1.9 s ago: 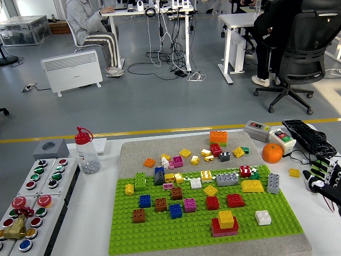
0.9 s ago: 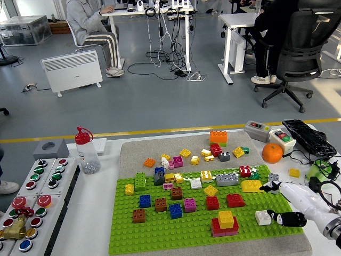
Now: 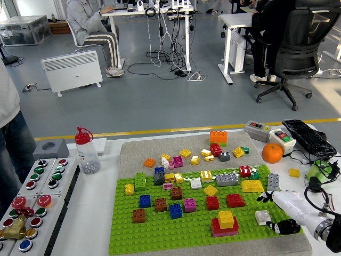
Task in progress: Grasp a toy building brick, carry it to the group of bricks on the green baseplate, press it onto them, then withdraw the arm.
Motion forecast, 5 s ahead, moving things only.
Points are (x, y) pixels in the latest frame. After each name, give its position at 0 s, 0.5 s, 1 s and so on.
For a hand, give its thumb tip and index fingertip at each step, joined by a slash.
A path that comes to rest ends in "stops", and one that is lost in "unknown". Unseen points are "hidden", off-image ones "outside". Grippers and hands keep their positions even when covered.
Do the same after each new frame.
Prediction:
white square toy brick: (263, 218) (263, 218) (263, 218) (263, 218) (263, 217) (262, 216) (260, 210) (252, 199) (240, 202) (227, 209) (228, 211)
white and black robot hand: (266, 222)/(257, 199) (265, 225)/(256, 201) (263, 225)/(255, 203) (263, 225)/(257, 206) (263, 223)/(257, 208) (261, 223)/(257, 209) (258, 217)/(255, 203) (251, 206)/(247, 191) (239, 209)/(235, 194) (226, 217)/(222, 201) (228, 219)/(224, 203)

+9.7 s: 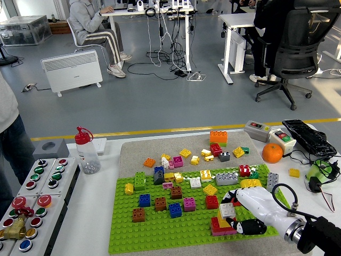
white square toy brick: (227, 211) (231, 208) (246, 218) (261, 231) (261, 231) (261, 231) (261, 231) (258, 223) (256, 217) stops
white and black robot hand: (226, 218)/(221, 203) (228, 218)/(220, 199) (227, 217)/(218, 199) (228, 213)/(220, 194) (241, 191)/(236, 172) (264, 168)/(257, 159) (276, 159)/(267, 154) (279, 157)/(269, 152) (279, 156)/(269, 152) (277, 158)/(267, 154) (270, 171)/(262, 161)
human hand on the left: outside outside outside outside (36, 132)/(35, 140) (51, 134)/(50, 138) (81, 115)/(79, 119) (95, 108)/(93, 112) (99, 109)/(97, 113) (101, 110)/(98, 113) (101, 117)/(101, 120)
human hand on the right: outside outside outside (82, 105)/(88, 107) (141, 94)/(148, 97) (175, 119)/(188, 124) (231, 197)/(254, 201) (250, 214)/(263, 223) (251, 210)/(259, 223) (251, 205)/(264, 217) (209, 156)/(230, 166)

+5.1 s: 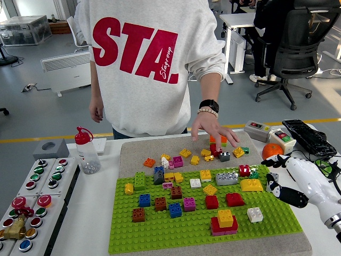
white square toy brick: (255, 215) (255, 215) (255, 215) (255, 215) (255, 215) (255, 215) (255, 215) (257, 209) (264, 196) (262, 171) (267, 159)
white and black robot hand: (268, 174)/(261, 163) (261, 203)/(256, 183) (258, 215)/(252, 196) (257, 219)/(250, 200) (253, 220)/(247, 201) (252, 219)/(247, 203) (250, 219)/(247, 205) (252, 212)/(251, 201) (259, 196)/(258, 186) (259, 169)/(258, 162) (269, 155)/(266, 151)
human hand on the left: (101, 119)/(102, 123) (79, 119)/(77, 124) (90, 129)/(87, 133) (93, 129)/(90, 132) (94, 129)/(91, 133) (95, 130)/(91, 134) (95, 130)/(92, 134) (95, 130)/(92, 134) (95, 130)/(92, 134) (93, 130)/(90, 133) (92, 129)/(89, 133)
human hand on the right: (194, 140)/(218, 150) (160, 140)/(178, 146) (160, 140)/(178, 146) (160, 139)/(178, 145) (161, 138)/(177, 145) (161, 137)/(175, 144) (162, 138)/(174, 144) (163, 138)/(174, 145) (163, 138)/(174, 145) (175, 133)/(193, 131) (206, 142)/(228, 141)

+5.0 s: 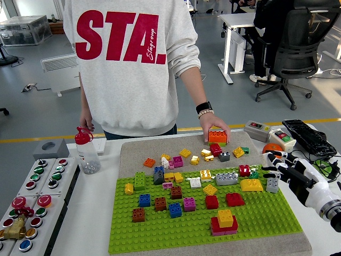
white square toy brick: (267, 159) (264, 154) (257, 155) (246, 163) (233, 178) (225, 195) (223, 203) (225, 206) (226, 211) stops
orange and green brick stack: (217, 139) (217, 132) (218, 124) (211, 116) (208, 126) (204, 131) stops
white and black robot hand: (269, 155)/(266, 151) (269, 149)/(267, 148) (262, 151)/(257, 147) (247, 161)/(242, 153) (231, 181)/(228, 168) (222, 201)/(216, 187) (220, 210)/(214, 196) (222, 211)/(217, 198) (223, 216)/(218, 203) stops
human hand on the right: (206, 142)/(228, 141) (209, 129)/(225, 136) (212, 126)/(224, 127) (213, 114)/(218, 126) (211, 128)/(215, 134) (202, 134)/(212, 139) stops

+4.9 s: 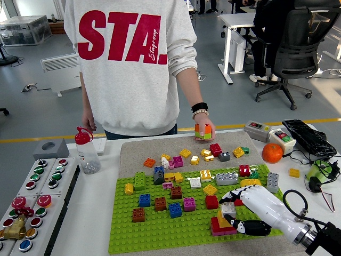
orange and green brick stack: (203, 131) (203, 132) (203, 132) (203, 132) (198, 131) (178, 125) (126, 85) (135, 72) (152, 75) (220, 106) (227, 135)
white and black robot hand: (225, 215)/(220, 202) (222, 217)/(217, 203) (223, 218)/(218, 204) (223, 218)/(218, 205) (224, 218)/(218, 205) (225, 216)/(220, 205) (224, 217)/(215, 201) (224, 214)/(215, 196) (235, 186)/(228, 167) (243, 173)/(230, 176) (233, 191)/(222, 194)
human hand on the left: (94, 129)/(92, 133) (94, 129)/(92, 133) (94, 129)/(92, 133) (94, 129)/(92, 133) (96, 127)/(94, 131) (106, 119)/(103, 123) (125, 78)/(118, 93) (135, 68)/(128, 80) (133, 67)/(135, 78) (131, 84)/(132, 90) (128, 80)/(131, 84)
human hand on the right: (202, 135)/(212, 139) (202, 135)/(212, 140) (202, 135)/(212, 140) (202, 135)/(212, 140) (196, 134)/(207, 139) (170, 126)/(182, 134) (123, 83)/(115, 97) (132, 69)/(126, 85) (156, 68)/(155, 77) (214, 99)/(224, 102) (213, 130)/(224, 131)

